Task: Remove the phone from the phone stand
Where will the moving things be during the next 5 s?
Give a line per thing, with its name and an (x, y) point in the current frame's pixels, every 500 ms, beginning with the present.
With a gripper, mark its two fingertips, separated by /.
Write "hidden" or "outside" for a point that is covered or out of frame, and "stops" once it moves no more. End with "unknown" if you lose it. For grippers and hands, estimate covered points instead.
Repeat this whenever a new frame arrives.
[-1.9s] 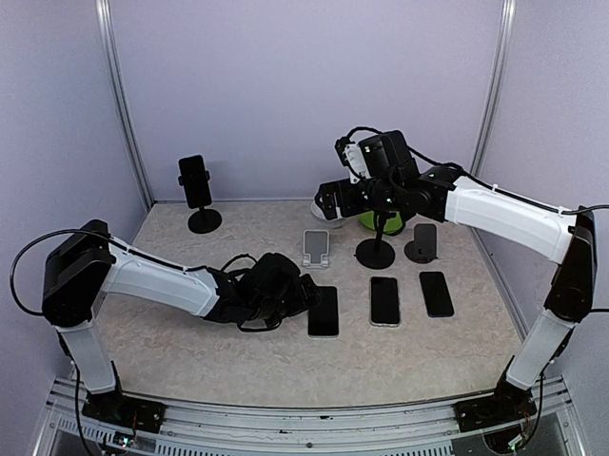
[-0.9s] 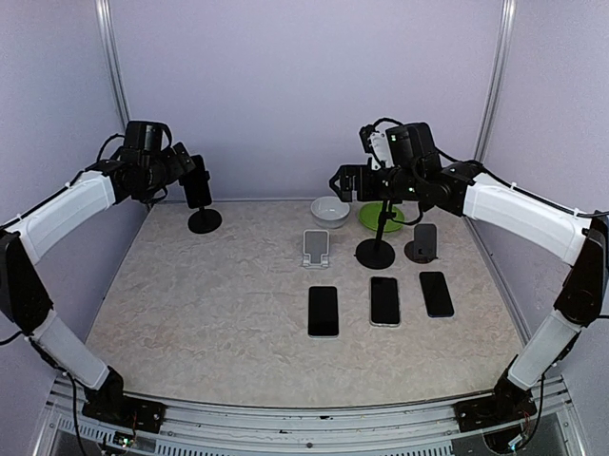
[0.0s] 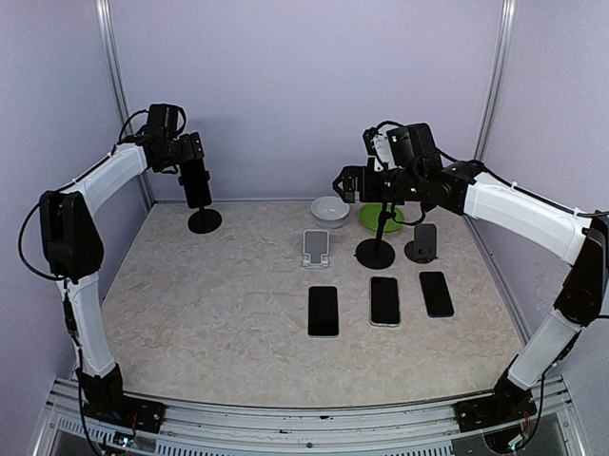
black phone with teal edge: (195, 181) (195, 181) (195, 181) (195, 183) (198, 193) (231, 213) (247, 234) (244, 241) (244, 243) (245, 243) (240, 243)
short black clamp phone stand with round base: (201, 204) (201, 204) (201, 204) (201, 204) (208, 216) (245, 239) (259, 260) (257, 266) (258, 268) (257, 269) (251, 270)
robot's left gripper: (167, 159)/(198, 149) (173, 164)/(204, 156) (181, 168)/(206, 162) (183, 169)/(206, 162) (184, 176)/(208, 168) (216, 188)/(242, 180) (233, 208)/(262, 202) (227, 215)/(256, 210) (229, 215)/(258, 211) (231, 215)/(260, 211) (225, 213)/(255, 212)
robot's right gripper: (335, 185)/(371, 185) (336, 184)/(371, 185) (337, 184)/(372, 186) (333, 184)/(368, 185) (323, 177)/(353, 177) (311, 179)/(331, 179) (281, 217)/(293, 216) (265, 239)/(275, 239) (254, 232)/(262, 232) (256, 235)/(259, 235) (254, 236)/(257, 235)

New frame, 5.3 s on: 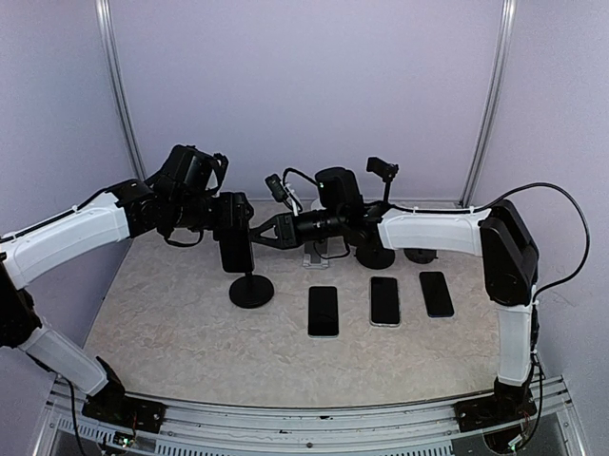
black phone with teal edge: (235, 242) (234, 242) (249, 241) (232, 220) (198, 208) (192, 225) (190, 230) (192, 254) (207, 293) (229, 314) (248, 318)
short black clamp phone stand with round base: (246, 270) (247, 270) (250, 270) (255, 263) (255, 250) (255, 244) (260, 243) stops
robot's left gripper: (219, 213)/(247, 211) (220, 213)/(245, 213) (231, 206)/(252, 205) (238, 194)/(257, 191) (172, 179)/(192, 170) (168, 197)/(189, 188) (167, 202)/(189, 193) (170, 223)/(193, 215) (194, 272)/(220, 267) (218, 298)/(245, 296) (241, 293)/(268, 293)
robot's right gripper: (253, 237)/(256, 236) (253, 240)/(256, 239) (257, 240)/(260, 239) (256, 231)/(260, 230) (252, 219)/(256, 218) (254, 208)/(258, 207) (250, 205)/(259, 204) (248, 204)/(264, 201) (255, 171)/(274, 164) (283, 179)/(301, 169) (314, 197)/(333, 186)

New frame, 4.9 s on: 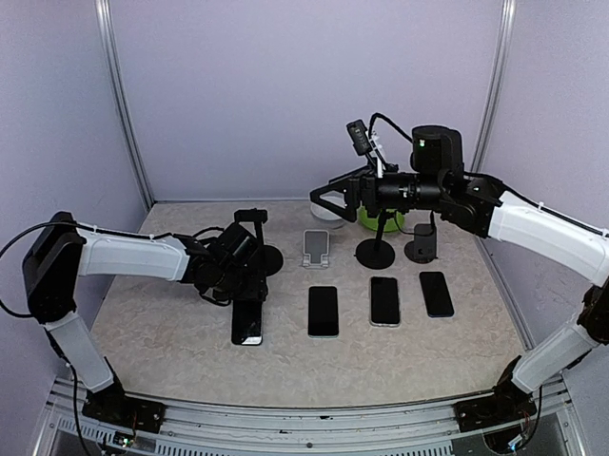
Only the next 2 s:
robot's left gripper: (238, 293)/(265, 292) (245, 297)/(271, 297) (242, 293)/(277, 293) (227, 277)/(263, 273) (170, 248)/(201, 232)
robot's right gripper: (311, 197)/(330, 185) (320, 203)/(342, 193) (335, 202)/(356, 195) (359, 207)/(377, 203) (391, 226)/(411, 227)

